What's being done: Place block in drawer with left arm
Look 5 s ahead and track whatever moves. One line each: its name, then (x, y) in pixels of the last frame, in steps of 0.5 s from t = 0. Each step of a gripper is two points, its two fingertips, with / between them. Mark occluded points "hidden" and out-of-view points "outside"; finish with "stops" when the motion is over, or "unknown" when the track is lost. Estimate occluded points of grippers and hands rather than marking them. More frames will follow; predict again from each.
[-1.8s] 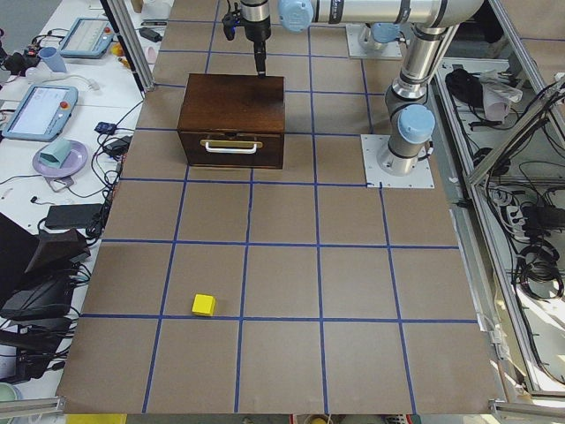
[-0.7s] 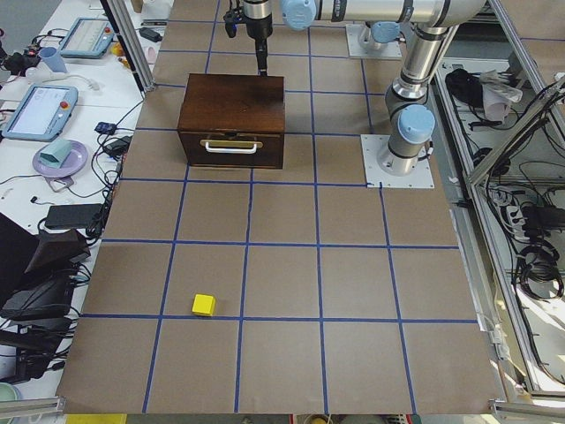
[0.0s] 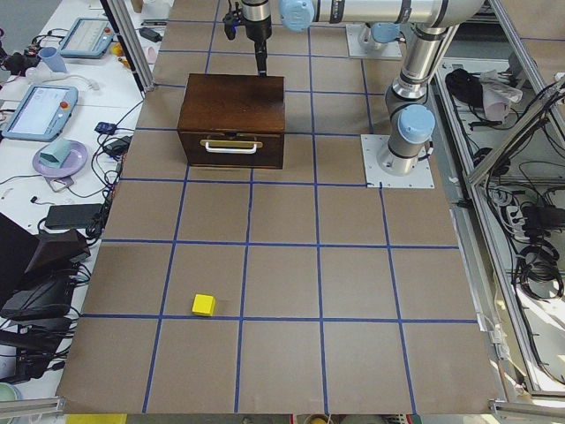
robot's left gripper: (263, 78)/(262, 61) (263, 79)/(262, 61) (262, 80)/(261, 62) (259, 82)/(258, 64) (245, 100)/(245, 81) (233, 132)/(231, 110) (228, 162)/(227, 138) (224, 172)/(224, 148) stops

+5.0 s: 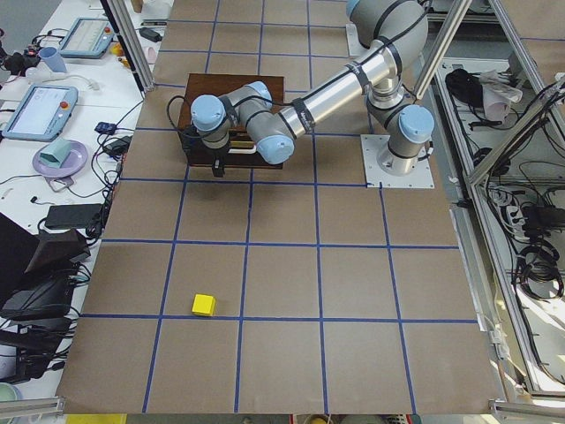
robot's left gripper: (221, 173)/(224, 149) (226, 174)/(228, 150) (227, 175)/(229, 151) (228, 176)/(230, 152) (228, 178)/(230, 154) (227, 180)/(230, 156) (228, 182)/(231, 158) (228, 182)/(231, 158) (226, 183)/(232, 159) stops

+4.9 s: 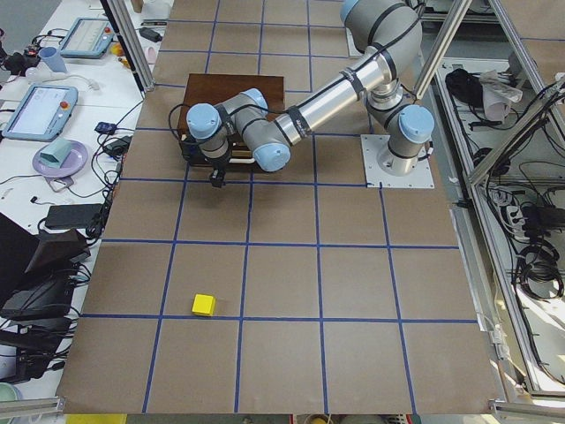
robot's left gripper: (223, 184)/(229, 161) (222, 187)/(229, 164) (221, 192)/(228, 169) (218, 194)/(227, 171) (218, 198)/(227, 175) (216, 201)/(225, 178) (216, 204)/(225, 181) (215, 207)/(226, 184) (215, 210)/(225, 186) (215, 209)/(225, 185) (216, 204)/(226, 180)

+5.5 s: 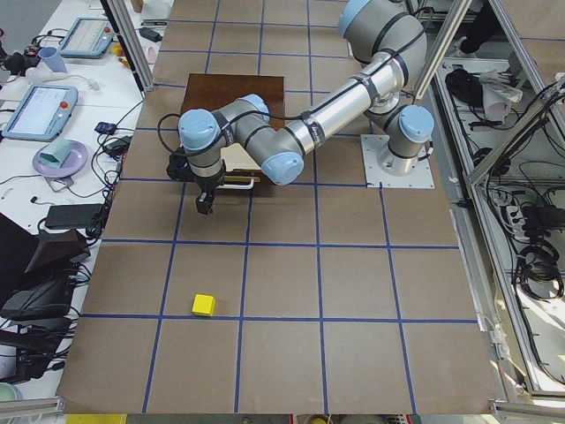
yellow block: (204, 305) (204, 305) (204, 305) (204, 305) (204, 305) (204, 305) (204, 305) (203, 305) (203, 294) (201, 243) (200, 193)
robot's left gripper: (210, 214)/(220, 189) (210, 242)/(218, 215) (206, 272)/(214, 243) (199, 296)/(207, 267) (194, 312)/(203, 283) (195, 319)/(204, 291) (196, 320)/(205, 294) (197, 315)/(203, 299) (197, 300)/(202, 283) (192, 253)/(198, 236) (195, 189)/(200, 174)

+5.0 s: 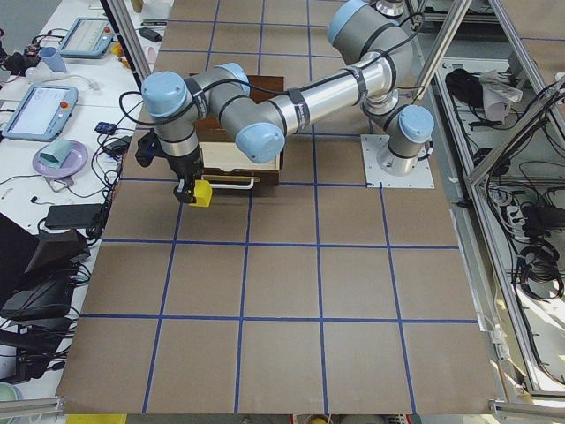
yellow block: (200, 193) (211, 175) (222, 157) (226, 151) (224, 155) stops
robot's left gripper: (195, 190)/(200, 175) (209, 156)/(213, 142) (222, 154)/(225, 140) (221, 163)/(223, 149) (219, 163)/(221, 149) (220, 164)/(222, 150) (217, 165)/(220, 142) (216, 155)/(219, 131) (220, 123)/(221, 102) (233, 92)/(233, 74) (248, 81)/(248, 63)

